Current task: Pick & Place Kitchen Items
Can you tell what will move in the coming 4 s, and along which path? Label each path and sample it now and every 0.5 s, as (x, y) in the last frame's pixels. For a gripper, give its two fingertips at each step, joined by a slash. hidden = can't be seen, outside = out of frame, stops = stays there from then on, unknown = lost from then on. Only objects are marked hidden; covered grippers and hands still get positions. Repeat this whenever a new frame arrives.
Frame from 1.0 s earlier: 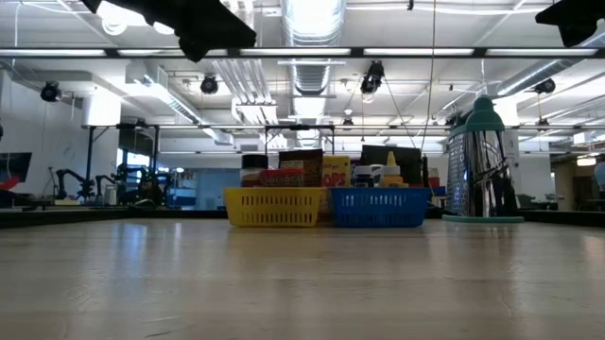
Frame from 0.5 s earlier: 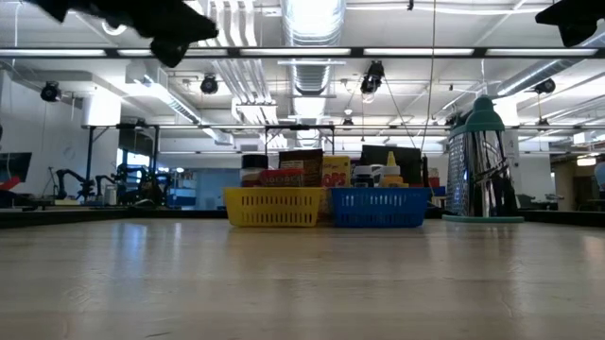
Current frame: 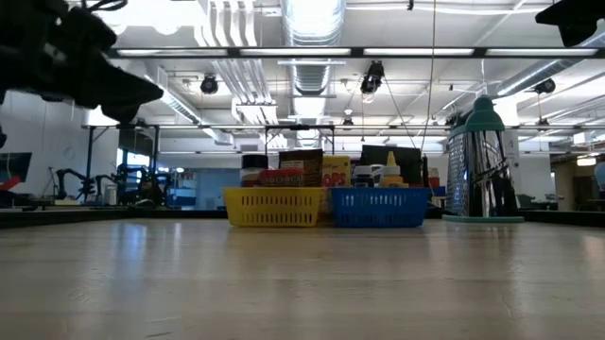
robot's left gripper: (163, 90)/(159, 86) (148, 76)/(143, 73) (149, 87)/(144, 83) stops
robot's right gripper: (536, 20)/(536, 20) (536, 20)/(536, 20) (536, 20)/(536, 20) outside (480, 74)/(480, 74) (473, 102)/(473, 102) (474, 99)/(474, 99) stops

